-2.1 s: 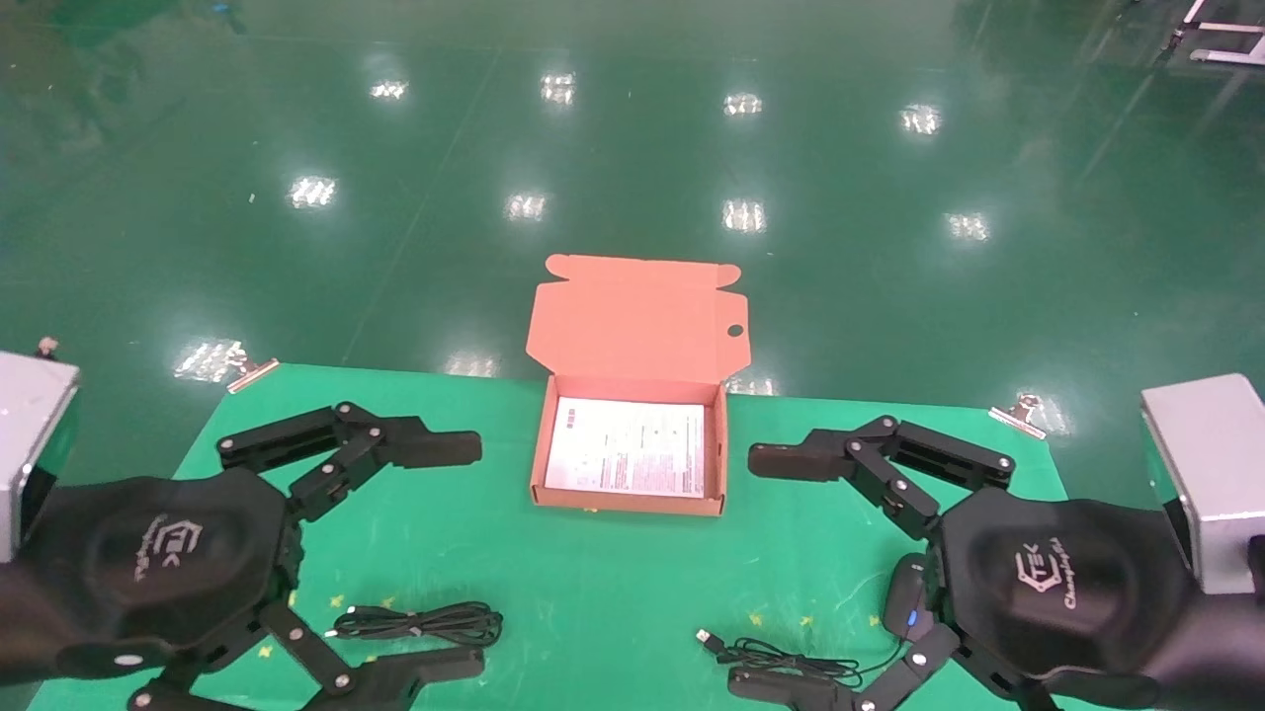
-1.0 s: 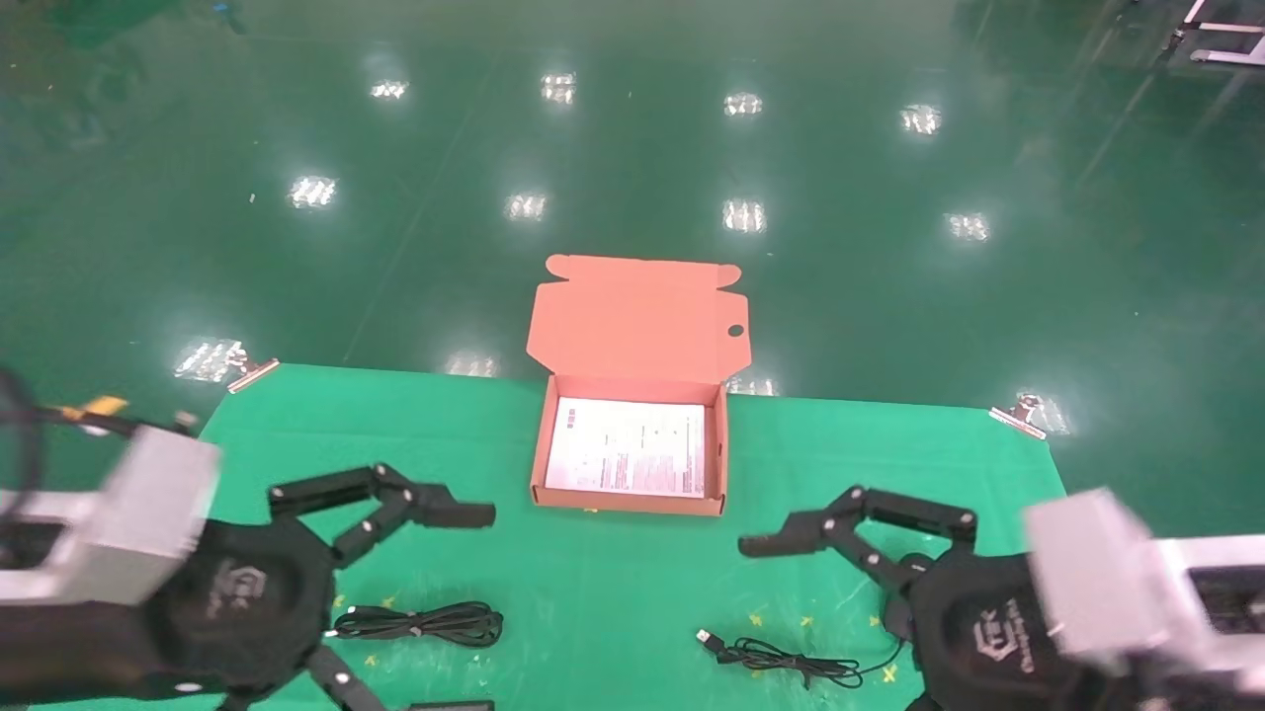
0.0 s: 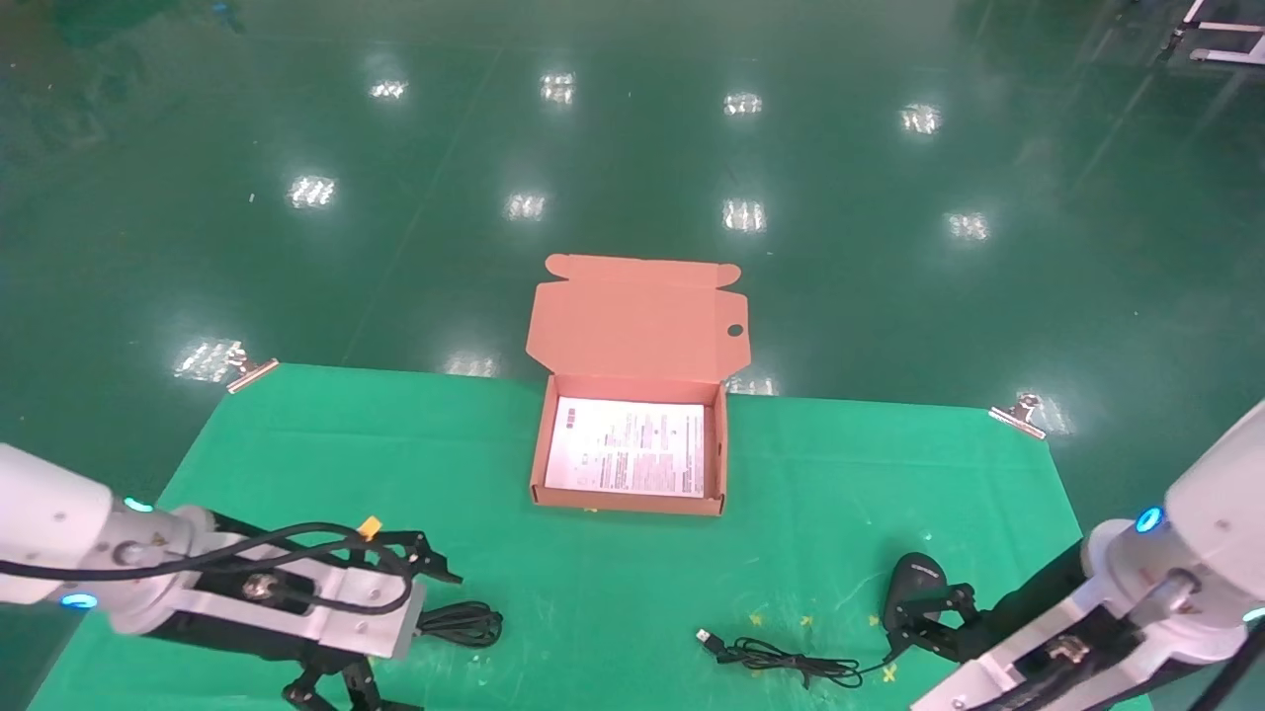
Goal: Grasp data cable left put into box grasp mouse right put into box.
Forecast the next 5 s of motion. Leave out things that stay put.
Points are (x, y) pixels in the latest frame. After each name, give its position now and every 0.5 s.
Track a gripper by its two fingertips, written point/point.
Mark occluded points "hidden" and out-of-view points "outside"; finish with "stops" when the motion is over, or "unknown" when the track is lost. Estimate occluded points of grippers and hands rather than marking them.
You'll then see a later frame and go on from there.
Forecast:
coiled black data cable: (417, 624) (417, 624) (417, 624) (417, 624) (417, 624) (417, 624) (418, 627) (420, 632) (418, 618) (422, 495) (465, 349)
black wired mouse: (913, 596) (913, 596) (913, 596) (913, 596) (913, 596) (913, 596) (913, 596) (913, 596) (915, 593) (871, 500) (759, 341)
robot's left gripper: (421, 708)/(457, 603) (419, 696)/(445, 605) (425, 680)/(435, 597) (419, 683)/(425, 604) (414, 685)/(421, 607) (415, 681)/(422, 608) (420, 672)/(425, 620) (424, 657)/(426, 636) (423, 645)/(424, 634) (417, 523)/(418, 513) (457, 375)/(456, 364)
robot's right gripper: outside/(894, 684) outside/(897, 650) outside/(872, 645) outside/(839, 645) outside/(823, 646) outside/(824, 648) outside/(825, 655) (839, 704)/(828, 673) (837, 683)/(834, 675) (863, 495)/(862, 490) (768, 267)/(768, 262)

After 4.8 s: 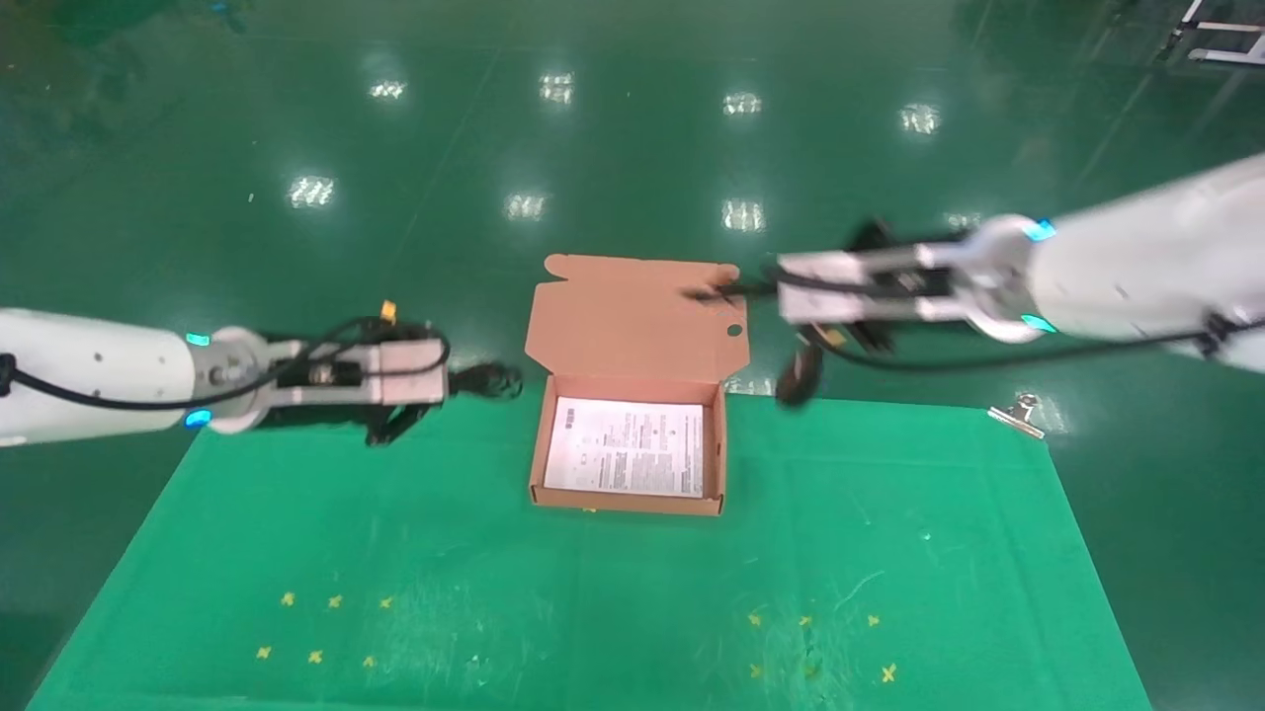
coiled black data cable: (445, 385) (496, 294) (457, 301) (417, 307) (377, 314) (379, 313) (380, 313) (382, 312) (382, 312) (453, 356) (572, 392)
black wired mouse: (798, 375) (700, 288) (685, 316) (669, 344) (654, 371) (638, 398) (621, 425) (605, 452) (606, 455) (615, 456) (617, 456)
robot's left gripper: (437, 425)/(437, 414) (482, 324)/(482, 312) (489, 281)/(489, 270) (438, 311)/(438, 300) (374, 332)/(373, 321) (369, 334)/(368, 322) (368, 334)/(367, 323) (368, 334)/(367, 323) (370, 335)/(369, 324) (442, 370)/(442, 360) (584, 406)/(585, 396)
robot's right gripper: (819, 342)/(818, 337) (701, 197)/(701, 192) (627, 143)/(626, 137) (613, 193)/(613, 187) (608, 285)/(607, 279) (591, 358)/(590, 353) (579, 395)/(579, 390) (630, 431)/(630, 427) (650, 446)/(652, 440) (679, 415)/(684, 394) (779, 394)/(792, 343)

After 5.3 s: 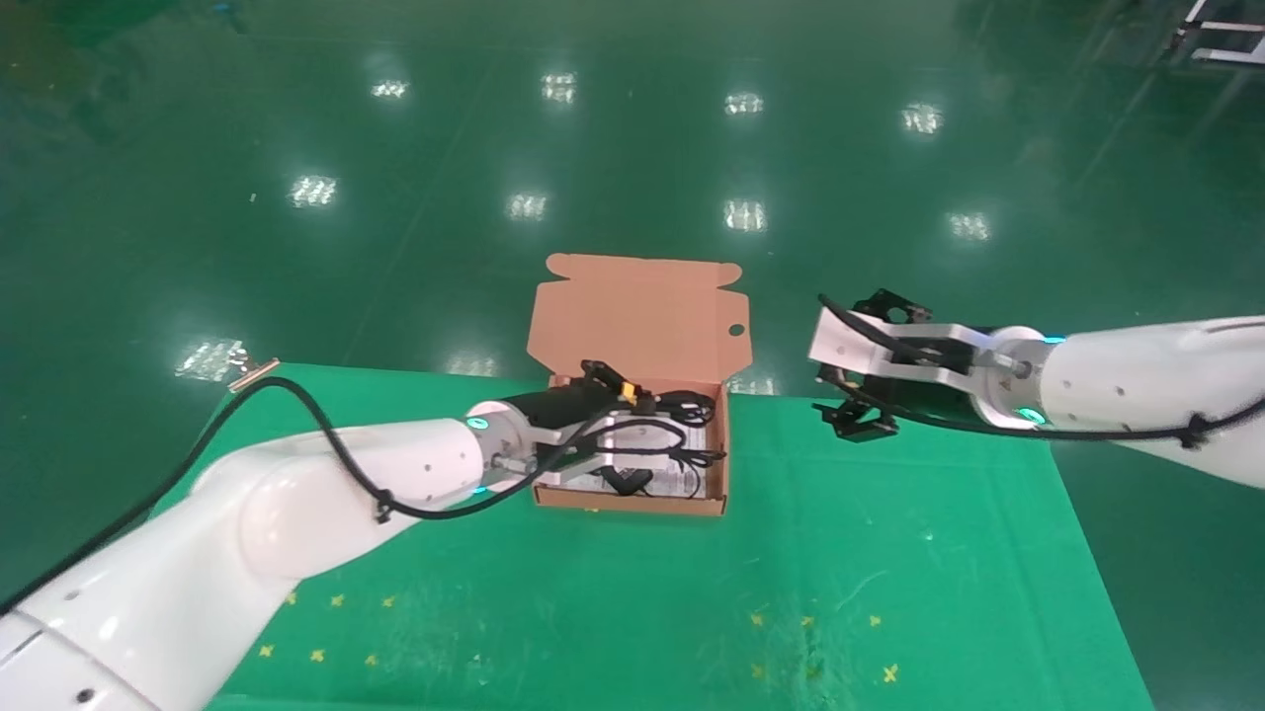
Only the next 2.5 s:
coiled black data cable: (648, 411) (654, 413) (661, 429) (668, 444) stops
robot's left gripper: (629, 415)/(630, 405) (641, 418)/(642, 408) (636, 421)/(638, 399) (615, 352)/(610, 299) (597, 335)/(579, 263) (590, 397)/(561, 321)
robot's right gripper: (816, 407)/(833, 341) (835, 417)/(855, 342) (834, 417)/(854, 342) (846, 363)/(865, 284) (840, 362)/(856, 279) (789, 460)/(812, 380)

